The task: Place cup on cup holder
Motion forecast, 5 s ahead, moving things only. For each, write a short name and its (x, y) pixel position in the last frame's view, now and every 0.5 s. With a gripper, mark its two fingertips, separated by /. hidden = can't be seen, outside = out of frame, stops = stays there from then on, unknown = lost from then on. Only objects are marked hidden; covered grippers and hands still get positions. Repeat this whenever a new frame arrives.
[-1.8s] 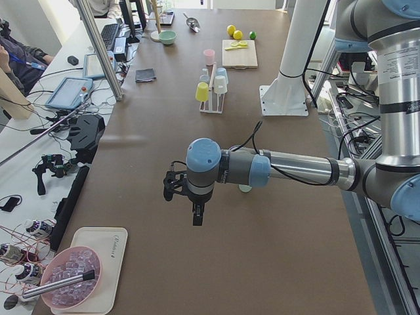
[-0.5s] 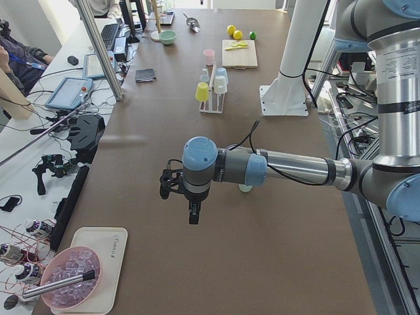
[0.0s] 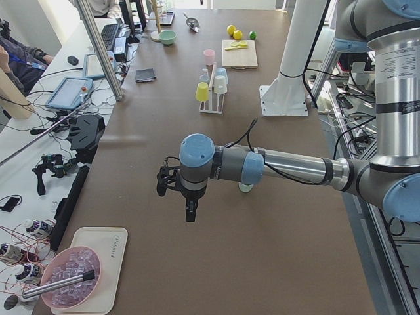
robot's left gripper: (188, 217)/(191, 193) (182, 208)/(185, 184) (189, 196)/(188, 175) (205, 194)/(202, 175) (219, 192)/(212, 174) (224, 195)/(217, 178) (225, 196)/(219, 178) (228, 195)/(221, 178) (234, 193)/(227, 176) (239, 192)/(232, 176) (243, 192)/(237, 176)
robot's right gripper: (201, 6)/(202, 1) (201, 6)/(202, 1) (200, 7)/(201, 1) (198, 7)/(199, 1) (194, 8)/(194, 2) (187, 13)/(189, 7) (188, 21)/(188, 15) (190, 32)/(190, 26) (193, 40)/(193, 33) (190, 47)/(190, 39) (193, 52)/(192, 45)

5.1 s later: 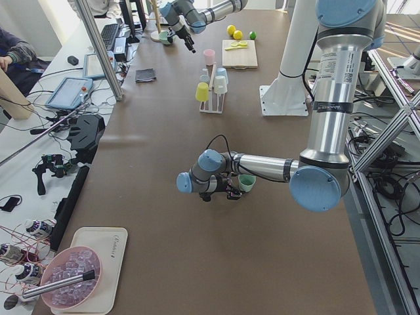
green cup: (246, 181) (246, 181) (245, 181) (243, 179) (241, 178) (233, 175) (215, 172) (199, 170) hidden hidden hidden
robot's left gripper: (244, 192)/(237, 176) (247, 192)/(240, 176) (248, 191)/(242, 178) (247, 189)/(243, 177) (246, 187)/(241, 175) (237, 184)/(233, 172) (216, 185)/(212, 172) (194, 181)/(191, 166) (176, 181)/(177, 165) (176, 182)/(178, 166) (177, 171)/(181, 156)
robot's right gripper: (194, 53)/(192, 46) (197, 57)/(194, 50) (202, 62)/(198, 54) (205, 61)/(199, 53) (206, 58)/(199, 52) (208, 60)/(201, 55) (211, 62)/(204, 57) stops

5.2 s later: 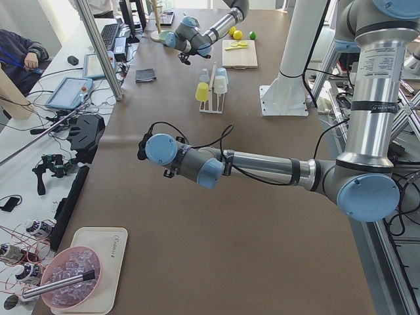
green cup: hidden hidden hidden hidden (174, 132) (199, 102) (219, 76) (223, 63) (222, 64) (221, 67) (224, 68)
pink cup: (206, 52) (200, 48) (194, 45) (189, 43) (188, 48) (189, 52) (190, 54) (190, 52) (193, 54) (196, 58) (199, 61)
robot's left gripper: (175, 167)/(181, 152) (169, 155)/(177, 141) (164, 157)/(174, 144) (161, 150)/(174, 140) (162, 133)/(175, 126) (185, 106)/(198, 101) (212, 80)/(225, 76) (216, 62)/(229, 60) (214, 62)/(226, 60) (214, 66)/(226, 64) (220, 67)/(232, 65)
robot's right gripper: (209, 59)/(204, 55) (205, 52)/(199, 48) (196, 51)/(191, 49) (191, 44)/(187, 43) (189, 51)/(183, 51) (188, 51)/(180, 50) (192, 56)/(183, 56) (191, 51)/(182, 51) (195, 52)/(186, 51) (199, 60)/(190, 57) (203, 64)/(194, 60)

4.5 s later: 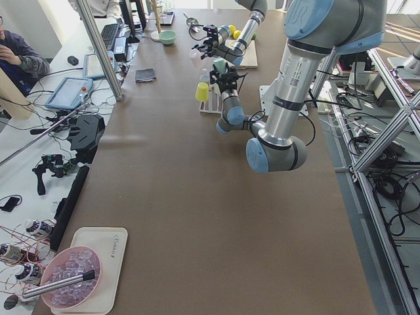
green cup: (221, 67) (224, 68) (226, 70) (223, 71) (220, 73) (219, 74) (219, 75) (219, 75) (220, 85) (220, 92) hidden
pink cup: (196, 58) (200, 61) (203, 65) (204, 69) (204, 73) stops
robot's left gripper: (214, 66)/(226, 64) (221, 67)/(232, 65) (220, 69)/(232, 67) (214, 71)/(225, 69) (212, 72)/(223, 70) (212, 73)/(223, 70) (212, 74)/(224, 72) (213, 74)/(224, 72) (211, 75)/(227, 72) (211, 74)/(227, 71) (205, 72)/(220, 69)
robot's right gripper: (200, 60)/(190, 57) (204, 64)/(195, 61) (206, 67)/(197, 63) (207, 68)/(198, 63) (208, 66)/(196, 61) (204, 62)/(192, 58) (202, 62)/(191, 59) (202, 50)/(195, 48) (200, 38)/(199, 32) (202, 21)/(203, 14) (208, 10)/(210, 3)

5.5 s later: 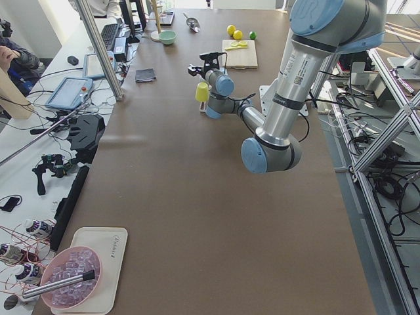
robot's left gripper: (192, 66)/(207, 63) (178, 77)/(192, 73) (168, 101)/(181, 96) (166, 125)/(178, 118) (159, 146)/(169, 136) (157, 181)/(166, 165) (179, 216)/(184, 194) (190, 227)/(192, 204) (195, 241)/(198, 218) (196, 240)/(199, 216) (194, 237)/(198, 214)

